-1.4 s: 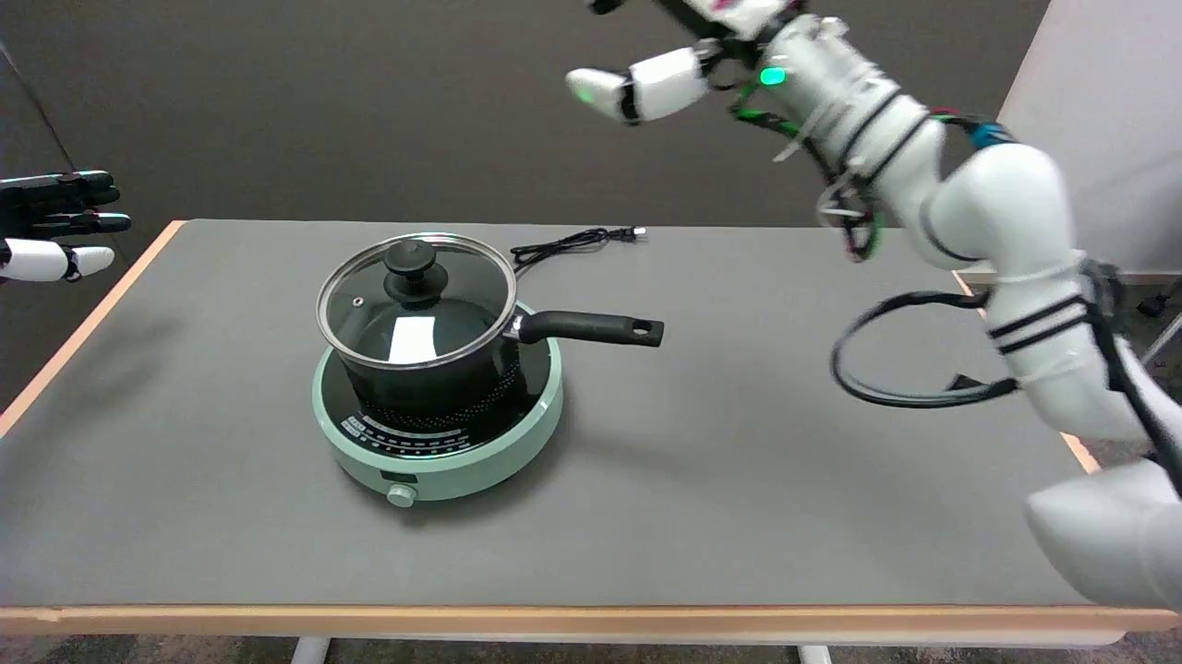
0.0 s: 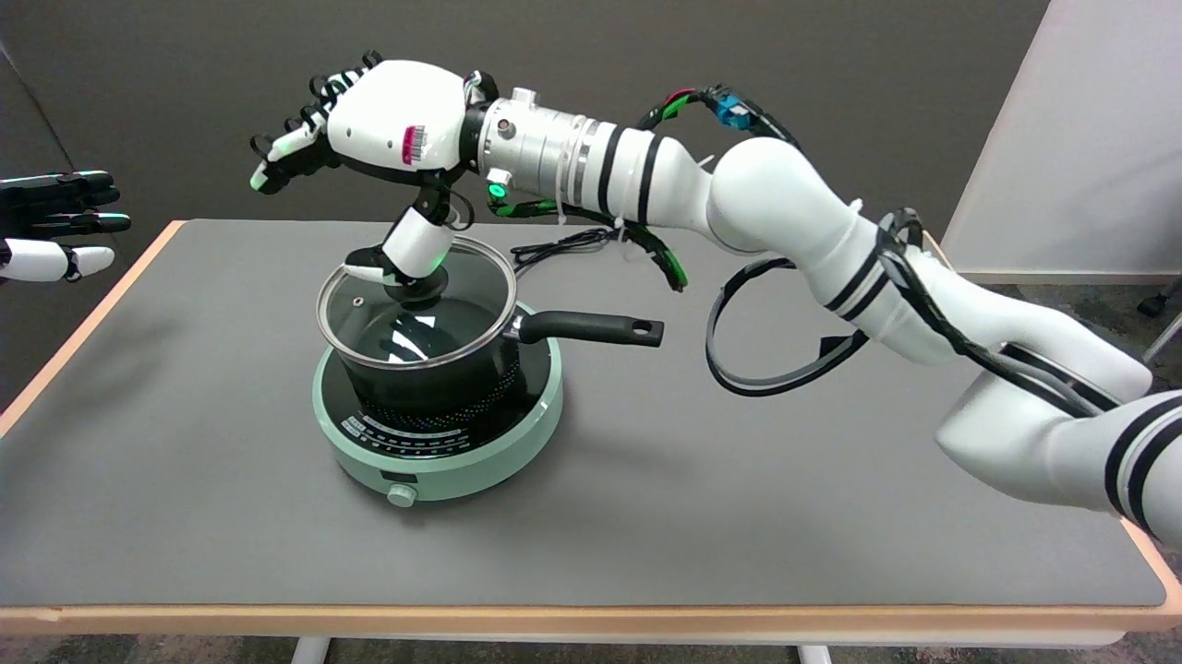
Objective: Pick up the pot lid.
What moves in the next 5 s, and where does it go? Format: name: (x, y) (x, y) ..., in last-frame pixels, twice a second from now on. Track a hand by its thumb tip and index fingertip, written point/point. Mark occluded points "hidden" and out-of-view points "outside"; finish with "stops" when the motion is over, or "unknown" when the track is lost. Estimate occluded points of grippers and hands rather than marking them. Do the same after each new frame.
right robot hand: (347, 269)/(255, 186) (366, 272)/(292, 209) (391, 277)/(334, 232) (414, 282)/(362, 242) (414, 286)/(364, 247) (414, 291)/(366, 253) (414, 295)/(367, 258) (412, 296)/(373, 263) (409, 293)/(376, 267) (401, 297)/(381, 266) (418, 299)/(382, 272)

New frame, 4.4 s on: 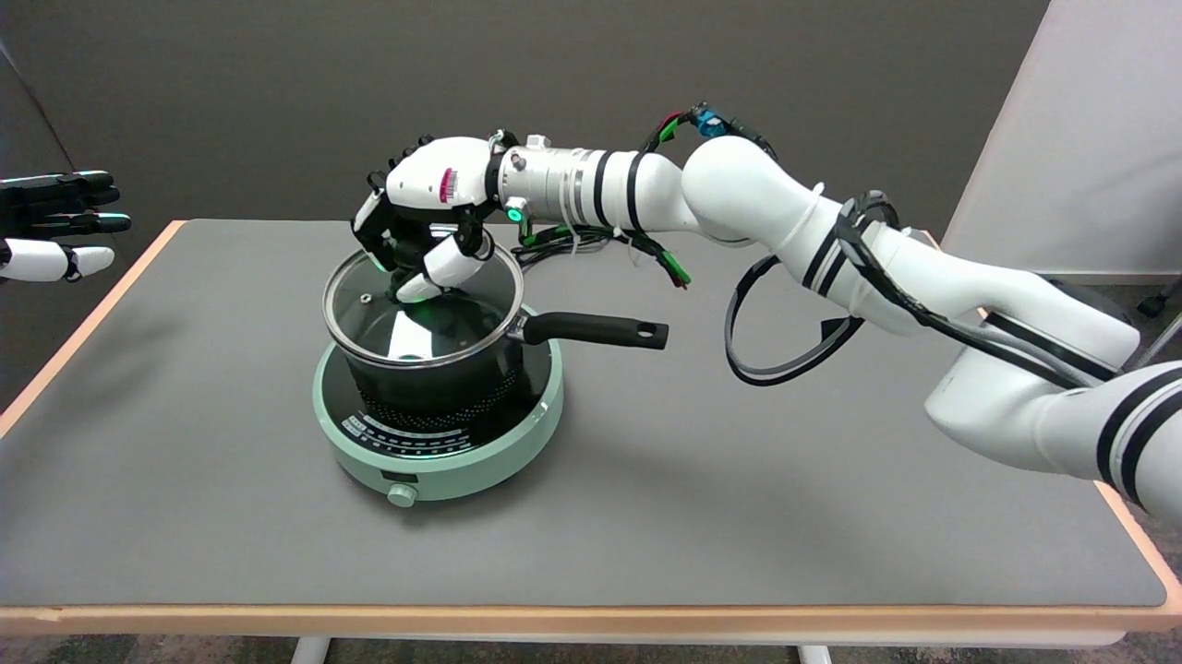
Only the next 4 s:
glass pot lid: (423, 297) (435, 289) (442, 286) (439, 275) (433, 249) (437, 214) (498, 162) (595, 115) (678, 112)
right robot hand: (399, 297)/(380, 266) (416, 298)/(382, 271) (421, 299)/(383, 274) (419, 290)/(380, 265) (417, 266)/(374, 238) (420, 230)/(376, 201) (480, 175)/(441, 143) (574, 124)/(544, 89) (654, 116)/(632, 79)

